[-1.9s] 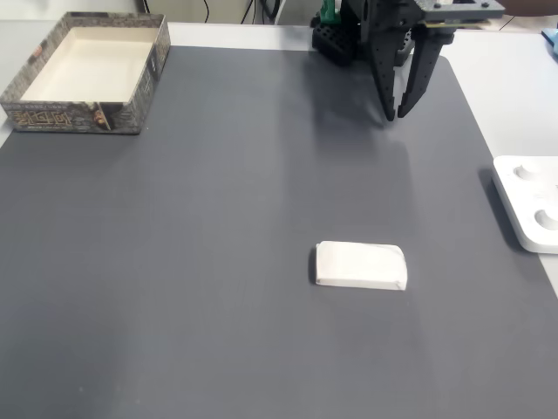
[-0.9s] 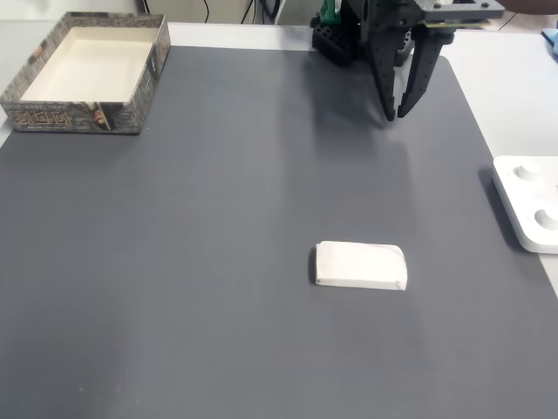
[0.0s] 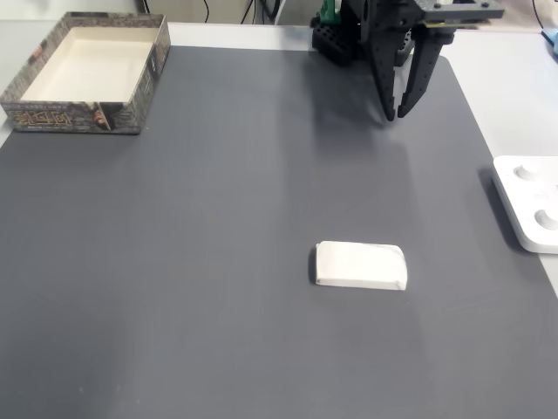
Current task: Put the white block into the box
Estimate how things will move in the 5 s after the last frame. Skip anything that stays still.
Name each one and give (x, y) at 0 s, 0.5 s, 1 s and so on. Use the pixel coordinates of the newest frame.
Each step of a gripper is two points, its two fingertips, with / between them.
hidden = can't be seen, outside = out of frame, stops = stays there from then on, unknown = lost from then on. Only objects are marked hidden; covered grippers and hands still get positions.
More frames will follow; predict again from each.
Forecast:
black gripper: (391, 120)/(400, 117) (391, 120)/(400, 117) (391, 120)/(400, 117) (391, 120)/(400, 117) (389, 107)/(399, 105) (388, 95)/(398, 92) (387, 89)/(397, 86) (384, 92)/(395, 89) (376, 97)/(389, 94) (368, 147)/(381, 145) (363, 179)/(376, 177)

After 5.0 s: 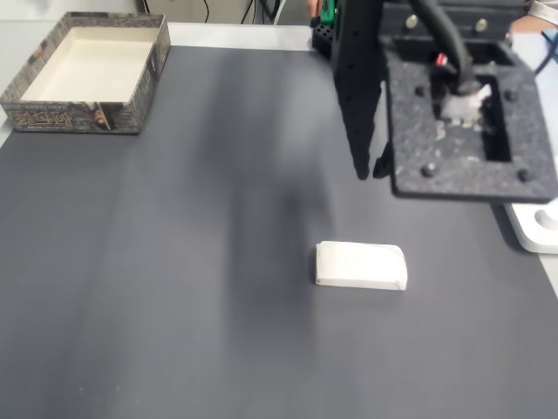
black gripper: (363, 179)/(376, 177) (359, 214)/(372, 212) (358, 231)/(371, 229) (357, 240)/(370, 238) (357, 244)/(369, 241) (361, 252)/(370, 245) (362, 256)/(368, 244) (360, 257)/(365, 243) (358, 258)/(362, 237) (357, 259)/(358, 225) (356, 267)/(355, 218)

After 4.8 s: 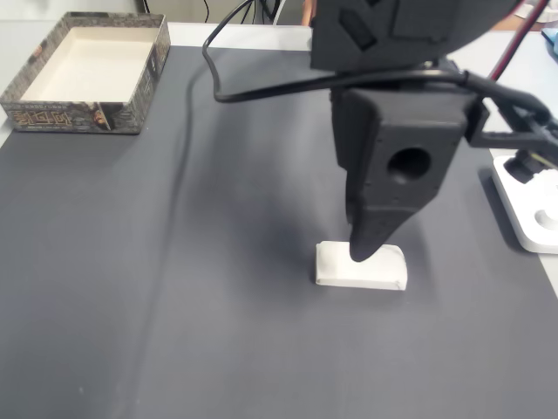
black gripper: (357, 261)/(355, 218) (356, 277)/(355, 217) (356, 292)/(356, 216) (356, 298)/(356, 220) (354, 306)/(357, 227) (353, 308)/(357, 231) (353, 303)/(357, 230) (353, 293)/(357, 224) (352, 293)/(357, 229) (351, 292)/(358, 242) (351, 281)/(361, 242)

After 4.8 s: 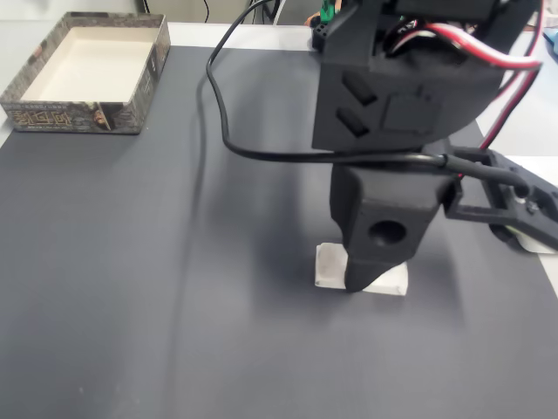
white block: (361, 269) (360, 244) (359, 220) (353, 159) (318, 96) (213, 32) (153, 19) (111, 34) (95, 47) (87, 58) (92, 70)
black gripper: (351, 292)/(360, 251) (350, 265)/(362, 227) (348, 238)/(363, 202) (335, 169)/(360, 138) (294, 102)/(333, 79) (189, 29)/(235, 32) (137, 9)/(177, 21) (98, 24)/(134, 36) (82, 40)/(117, 50) (73, 52)/(108, 61) (79, 63)/(112, 70)

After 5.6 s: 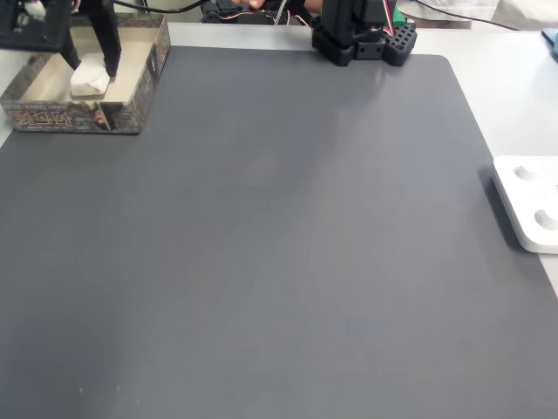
black gripper: (77, 69)/(111, 76) (67, 72)/(131, 77) (53, 55)/(129, 60) outside outside outside (358, 79)/(369, 76) (402, 88)/(412, 84) (398, 99)/(409, 95) (404, 110)/(414, 106) (406, 116)/(416, 112)

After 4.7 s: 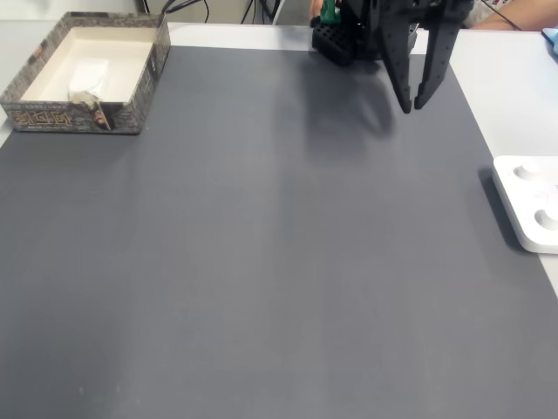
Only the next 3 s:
black gripper: (407, 113)/(417, 108) (405, 118)/(415, 114) (401, 121)/(411, 117) (397, 120)/(407, 117) stops

